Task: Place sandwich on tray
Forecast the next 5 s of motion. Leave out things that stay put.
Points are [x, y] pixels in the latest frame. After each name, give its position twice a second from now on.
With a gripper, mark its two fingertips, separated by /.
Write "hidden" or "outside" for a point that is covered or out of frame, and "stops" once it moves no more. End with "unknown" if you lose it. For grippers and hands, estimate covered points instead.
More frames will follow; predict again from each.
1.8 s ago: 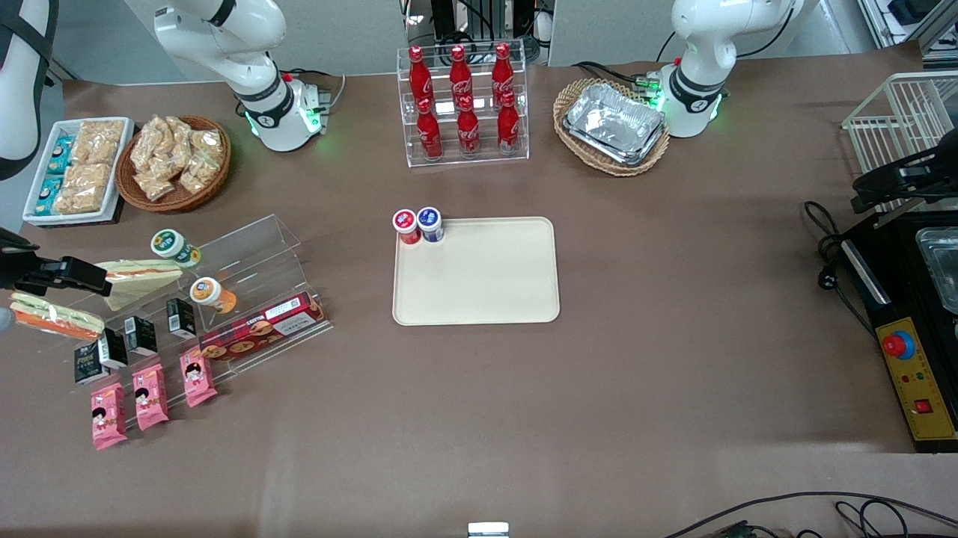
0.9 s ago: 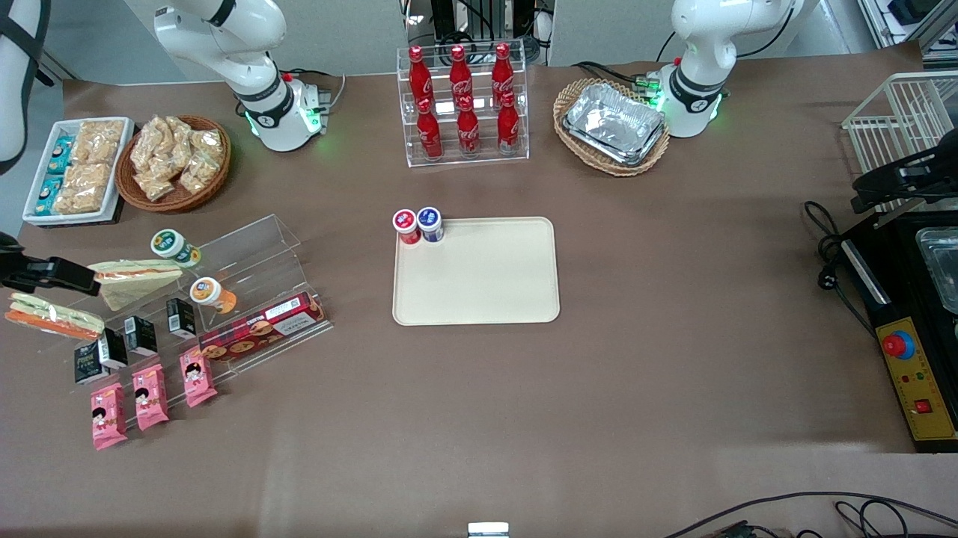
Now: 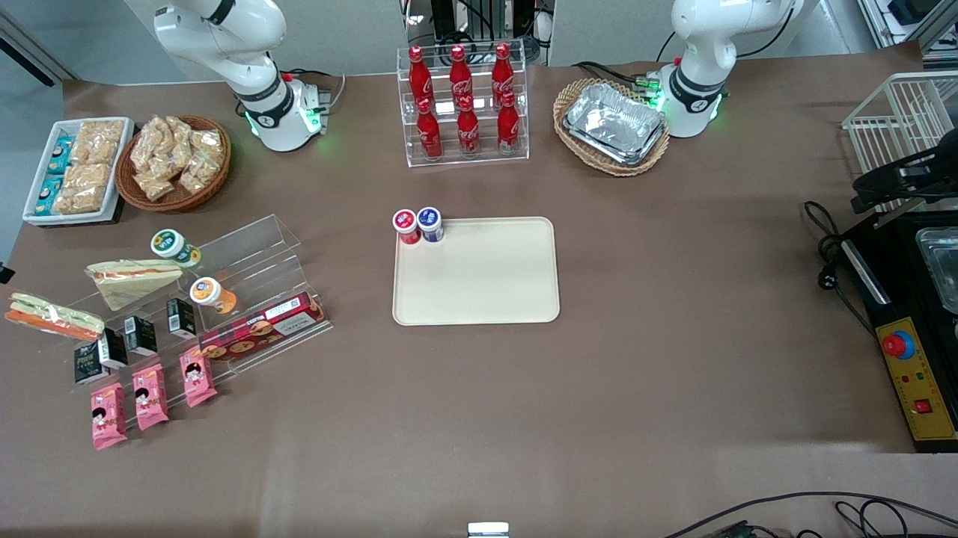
wrapped sandwich with orange filling: [55, 317] [55, 317] [55, 317] [55, 317] [55, 317] [55, 317] [55, 317] [55, 317] [58, 317] [54, 314] [36, 301]
black robot gripper: [10, 279]/[12, 272] outside outside outside [11, 336]/[17, 283] [32, 339]/[37, 289] [38, 333]/[42, 284] [41, 332]/[44, 284] [39, 329]/[38, 290] [31, 324]/[20, 293] outside

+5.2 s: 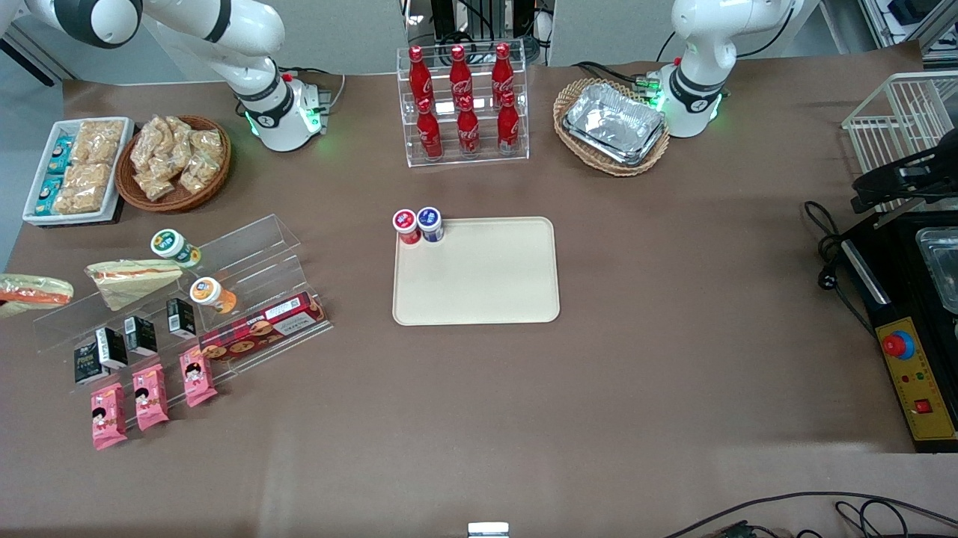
wrapped sandwich with orange filling: [25, 293] [136, 289] [246, 285] [353, 292] [420, 301] [463, 294] [469, 288] [469, 301] stops
black robot gripper: outside outside [275, 311]/[269, 287] [342, 316]/[335, 294] [414, 321]/[407, 300] [466, 306]/[457, 288] [474, 299]/[465, 281] [473, 310]/[464, 294] [475, 315]/[460, 292] [452, 332]/[437, 312] [373, 348]/[361, 335]

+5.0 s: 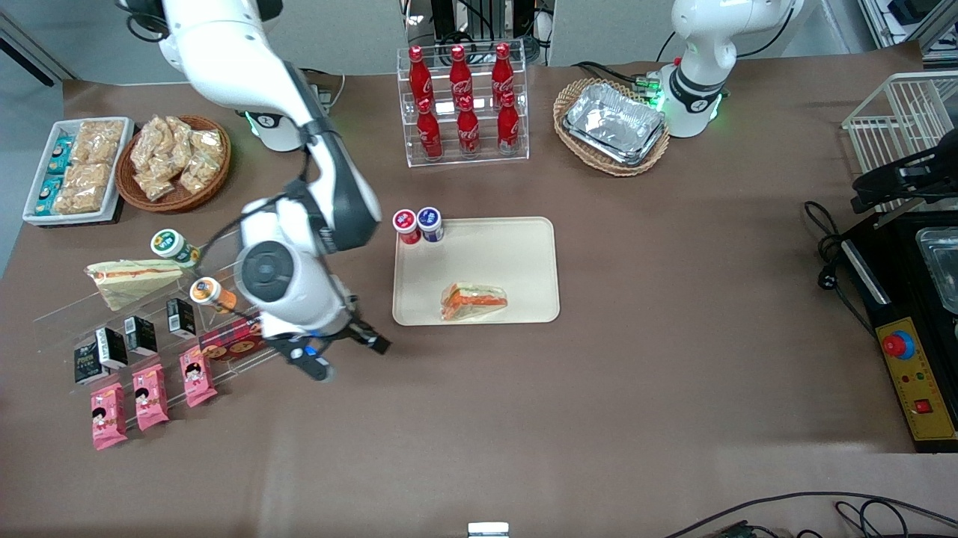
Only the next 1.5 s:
black robot gripper: [386, 348]/[374, 335] [250, 344]/[242, 333] [126, 314]/[125, 304] [73, 291]/[76, 282]

